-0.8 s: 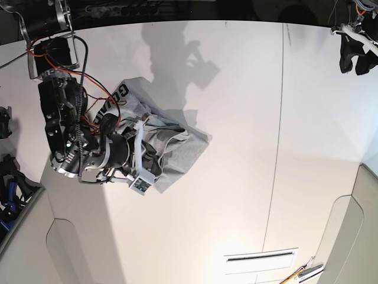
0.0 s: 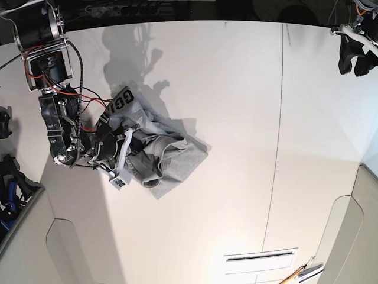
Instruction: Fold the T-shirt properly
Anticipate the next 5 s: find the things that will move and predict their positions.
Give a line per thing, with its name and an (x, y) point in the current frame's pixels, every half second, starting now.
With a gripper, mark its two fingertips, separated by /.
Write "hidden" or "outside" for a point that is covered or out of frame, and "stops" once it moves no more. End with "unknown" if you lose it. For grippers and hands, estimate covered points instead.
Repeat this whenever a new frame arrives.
grey T-shirt with black lettering: (149, 142) (117, 130) (85, 118) (59, 105) (48, 101) stops
robot's left gripper: (351, 72)/(334, 67) (351, 72)/(334, 67) (350, 79)/(333, 73) (349, 79)/(332, 74) (349, 79)/(332, 73) (343, 79)/(333, 75) (329, 57)/(329, 56) outside outside outside outside
robot's right gripper: (131, 138)/(131, 138) (95, 133)/(95, 133) (70, 104)/(70, 104) (47, 87)/(47, 87) (37, 106)/(37, 106) (14, 159)/(14, 159) (58, 78)/(58, 78) outside outside outside outside

